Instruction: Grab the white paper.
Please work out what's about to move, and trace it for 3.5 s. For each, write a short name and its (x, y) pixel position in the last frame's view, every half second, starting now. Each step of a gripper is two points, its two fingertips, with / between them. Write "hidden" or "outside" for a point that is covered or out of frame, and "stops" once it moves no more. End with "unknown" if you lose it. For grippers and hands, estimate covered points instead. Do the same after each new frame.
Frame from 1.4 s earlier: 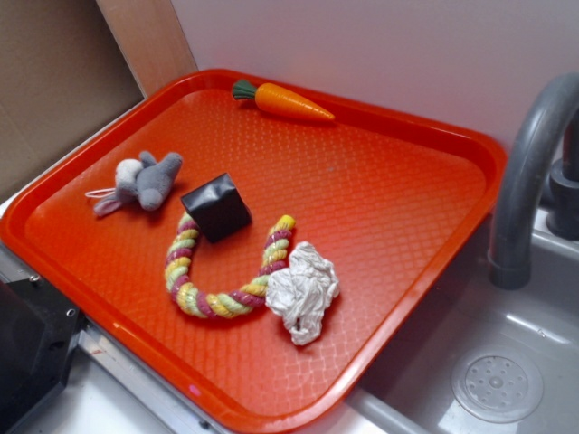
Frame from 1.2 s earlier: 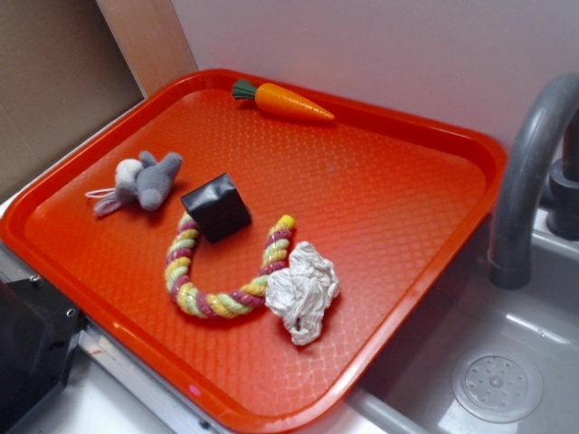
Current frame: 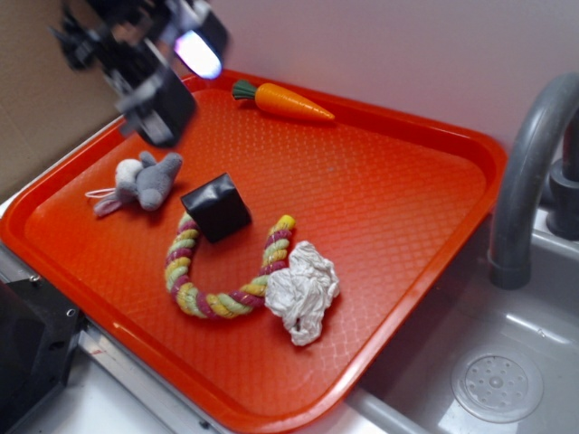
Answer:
crumpled white paper: (302, 291) (302, 291) (302, 291) (305, 292) (311, 286) (283, 231) (188, 43) (86, 2)
robot's right gripper: (222, 67)/(193, 120) (298, 173)/(244, 233) (330, 241)/(275, 302) (343, 283)/(285, 339) (356, 294)/(305, 344) (317, 234)/(288, 268) (204, 48)/(201, 78) outside/(119, 5)

